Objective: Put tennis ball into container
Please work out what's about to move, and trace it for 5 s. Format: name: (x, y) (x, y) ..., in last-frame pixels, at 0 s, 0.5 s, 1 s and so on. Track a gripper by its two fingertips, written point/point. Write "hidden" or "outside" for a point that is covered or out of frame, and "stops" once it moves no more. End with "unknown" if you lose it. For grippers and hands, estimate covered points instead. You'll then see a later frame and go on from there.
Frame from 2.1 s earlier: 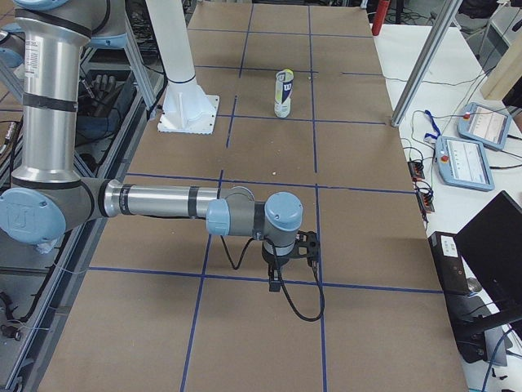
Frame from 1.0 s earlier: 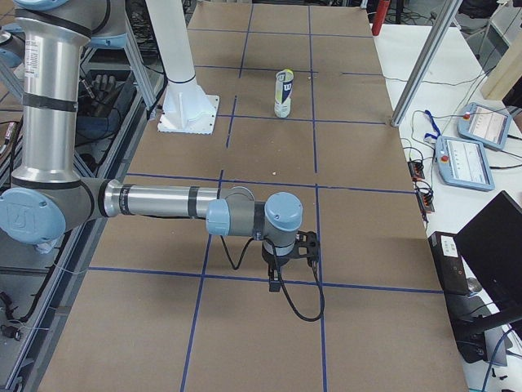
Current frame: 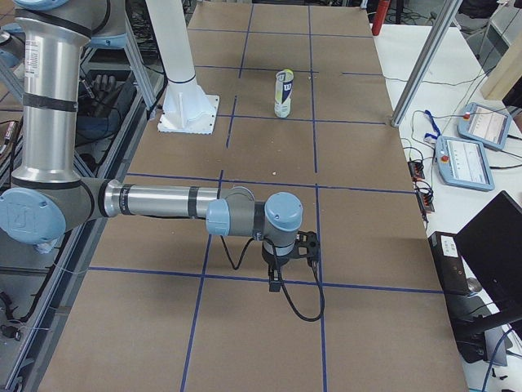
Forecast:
yellow tennis ball: (286, 76) (286, 76) (286, 76) (286, 76) (286, 76) (286, 76) (286, 76) (286, 76) (286, 73) (287, 63) (288, 59)
robot's left gripper: outside (303, 17)/(302, 22) (301, 40)/(301, 47) (294, 56)/(295, 64) (289, 68)/(291, 76) (286, 73)/(288, 81) (285, 75)/(286, 84) (285, 76)/(286, 85) (285, 79)/(286, 85) (285, 70)/(286, 76) (290, 49)/(292, 55)

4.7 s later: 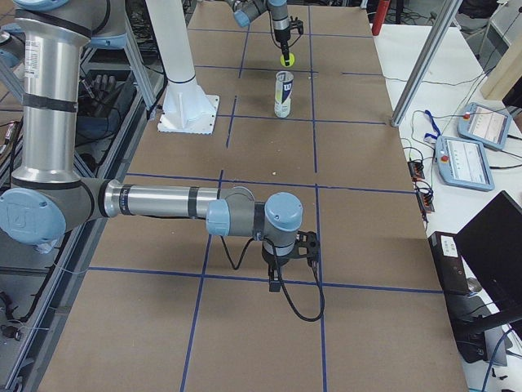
yellow tennis ball: (287, 60) (288, 59) (290, 59) (291, 59) (289, 66) (287, 73) (286, 79) stops
robot's left gripper: (286, 62)/(287, 68) (290, 47)/(292, 53) (289, 50)/(292, 56) (286, 64)/(290, 71) (282, 70)/(285, 77) (281, 69)/(285, 77) (281, 66)/(286, 76) (281, 60)/(284, 70) (304, 34)/(303, 44) (313, 6)/(309, 15) outside

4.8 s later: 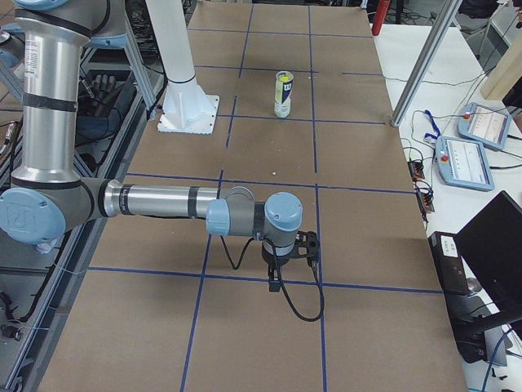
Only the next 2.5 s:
robot's left gripper: outside/(302, 2) outside stops

